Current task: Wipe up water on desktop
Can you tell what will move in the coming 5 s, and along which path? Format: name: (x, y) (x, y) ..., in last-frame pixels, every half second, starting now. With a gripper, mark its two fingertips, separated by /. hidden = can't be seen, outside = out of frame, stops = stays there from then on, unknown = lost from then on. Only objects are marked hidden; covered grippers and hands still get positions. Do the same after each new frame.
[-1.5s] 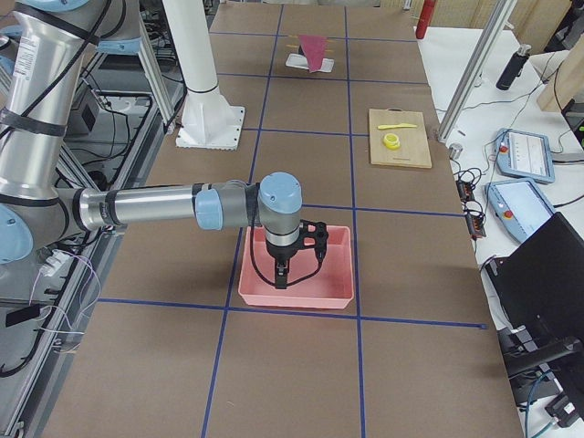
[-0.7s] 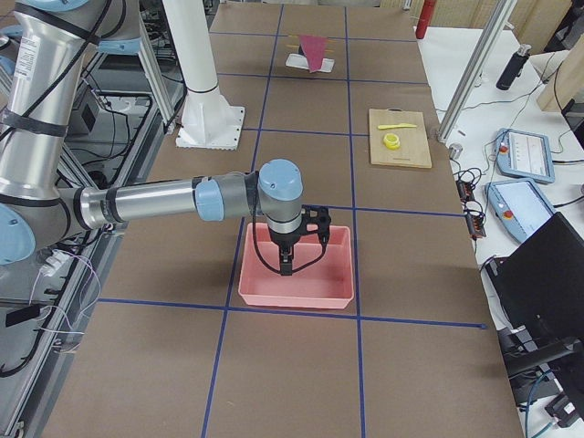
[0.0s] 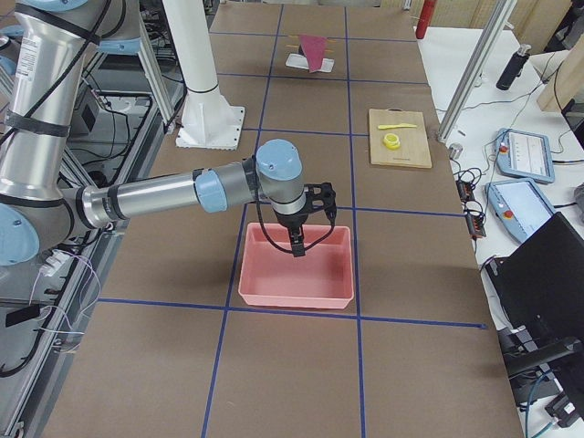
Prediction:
pink cloth: (313, 51) (313, 51) (313, 51) (313, 51) (313, 51) (313, 51) (320, 48) (326, 49) (328, 55) (329, 62) (327, 69)
robot's left gripper: outside (330, 6)/(325, 9) (322, 24)/(318, 27) (317, 35)/(314, 36) (315, 40)/(314, 40) (314, 40)/(314, 40) (321, 37)/(321, 37) (339, 32)/(339, 32) (347, 31)/(347, 31) (339, 46)/(339, 46) (326, 54)/(326, 54)
robot's right gripper: (299, 225)/(305, 254) (312, 209)/(313, 237) (314, 194)/(311, 218) (314, 190)/(311, 213) (314, 189)/(311, 212) (314, 188)/(312, 212) (327, 164)/(328, 187) (331, 114)/(337, 131) (313, 95)/(320, 109) (308, 85)/(314, 96) (310, 84)/(314, 92)

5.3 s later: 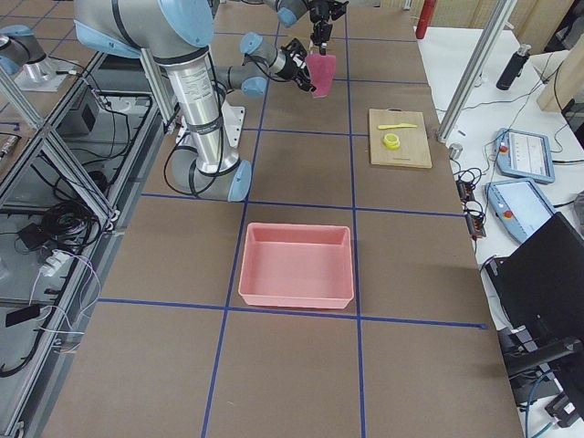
pink cloth: (320, 74) (320, 79) (320, 83) (312, 89) (318, 98) (326, 125) (333, 152) (332, 170) (325, 182) (318, 178) (311, 171)
robot's left gripper: (322, 58)/(322, 58) (321, 64)/(321, 64) (321, 66)/(321, 66) (321, 66)/(321, 65) (328, 49)/(333, 44) (335, 21)/(336, 19) outside/(336, 3) outside stops
robot's right gripper: (310, 83)/(315, 90) (308, 80)/(314, 90) (308, 81)/(312, 87) (310, 84)/(311, 84) (314, 87)/(314, 88) (326, 109)/(326, 109) (335, 146)/(335, 147) (320, 196)/(320, 196) (322, 181)/(322, 181) (322, 128)/(322, 129) (320, 123)/(320, 123)

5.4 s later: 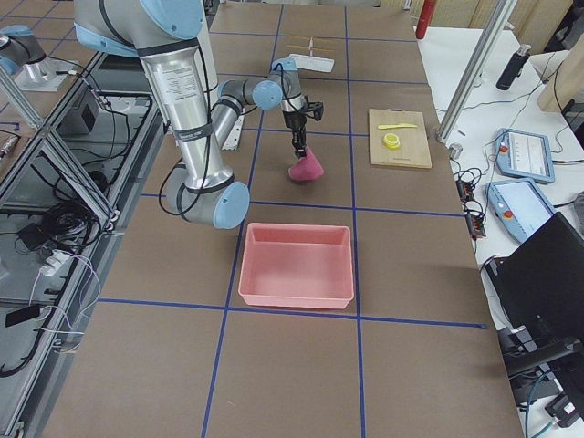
pink cloth: (306, 166) (297, 196) (305, 176) (316, 149) (325, 132) (322, 199) (288, 246) (284, 261) (286, 271) (287, 281) (287, 283)
robot's right gripper: (302, 161)/(302, 161) (293, 187)/(293, 187) (302, 143)/(302, 144) (313, 107)/(312, 107) (325, 122)/(325, 122) (320, 184)/(320, 185) (282, 236)/(282, 237) (276, 234)/(279, 250) (285, 239)/(285, 268) (291, 229)/(291, 258) (285, 240)/(283, 270)

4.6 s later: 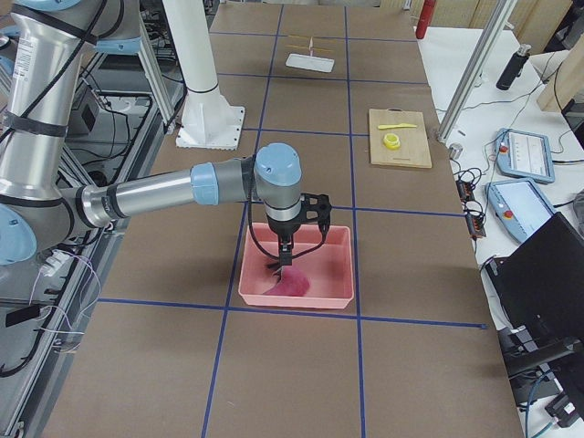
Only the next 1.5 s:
robot's right gripper: (289, 230)/(289, 260) (285, 242)/(283, 272) stops

